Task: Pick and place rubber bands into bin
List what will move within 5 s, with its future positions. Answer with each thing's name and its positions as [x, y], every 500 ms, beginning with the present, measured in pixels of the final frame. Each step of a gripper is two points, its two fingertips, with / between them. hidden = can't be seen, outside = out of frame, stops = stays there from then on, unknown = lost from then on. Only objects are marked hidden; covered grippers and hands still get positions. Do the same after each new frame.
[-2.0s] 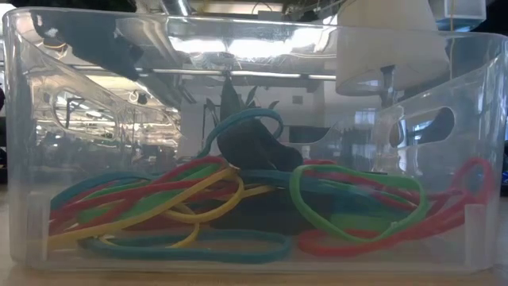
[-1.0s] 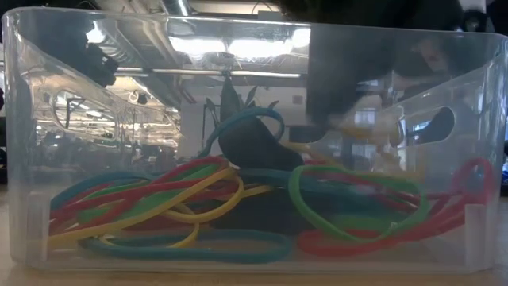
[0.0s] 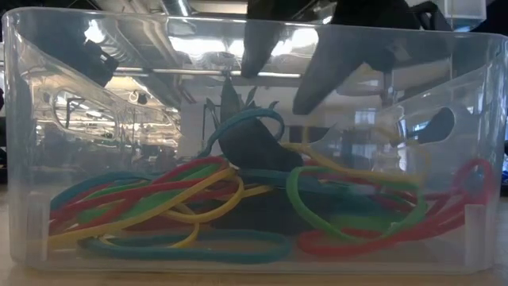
yellow rubber band: [363, 156] [367, 173] [371, 189] stops
robot's left gripper: [109, 77]/[109, 77] [115, 72]/[115, 72] [120, 46]/[120, 46] [121, 49]/[121, 49] [121, 37]/[121, 37] [123, 59]/[123, 59] stops
robot's right gripper: [258, 83]/[307, 117] [262, 22]/[282, 43] [303, 43]/[303, 44] [339, 26]/[339, 26] outside outside outside outside outside outside outside

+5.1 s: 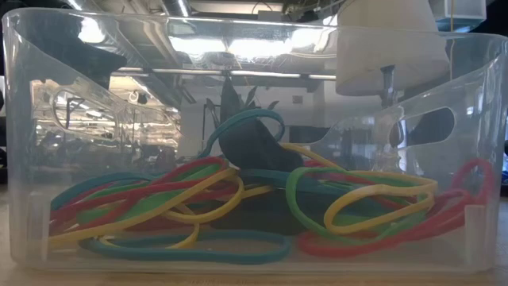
robot's right gripper: outside outside outside outside [161, 101]/[161, 101] [149, 138]/[169, 146] [143, 34]/[167, 53] [240, 74]/[240, 75] [333, 89]/[333, 89] [401, 94]/[401, 94] [411, 62]/[411, 62]

